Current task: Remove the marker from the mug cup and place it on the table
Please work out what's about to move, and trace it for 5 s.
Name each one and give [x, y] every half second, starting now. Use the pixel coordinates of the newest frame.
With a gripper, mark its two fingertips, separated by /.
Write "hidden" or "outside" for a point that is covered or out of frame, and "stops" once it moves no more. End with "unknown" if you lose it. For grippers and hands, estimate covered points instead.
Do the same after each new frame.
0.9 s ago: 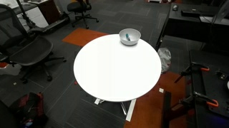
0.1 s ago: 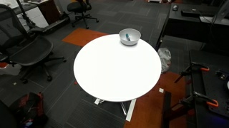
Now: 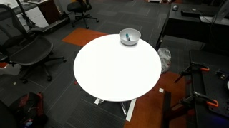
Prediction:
gripper: outside outside outside [162, 2]/[150, 3] [152, 13]/[141, 14] [145, 19]/[134, 20] [141, 25]/[130, 27] [138, 29]/[128, 31] [136, 33]/[126, 35] [135, 35]/[125, 37] [133, 37]/[126, 39]

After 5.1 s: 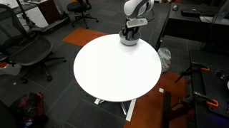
teal and black marker: [128, 38] [129, 39] [129, 35] [133, 34] [138, 34] [140, 40] [141, 50] [140, 57] [138, 61] [137, 64] [138, 63]
gripper: [133, 37]/[127, 39] [130, 38]/[128, 39] [129, 34]/[127, 34] [130, 27]/[128, 28] [136, 29]/[134, 30] [140, 40]/[138, 41] [139, 50]/[137, 51] [137, 55]/[136, 56] [137, 58]/[135, 59] [139, 56]/[133, 61] [139, 54]/[130, 61]

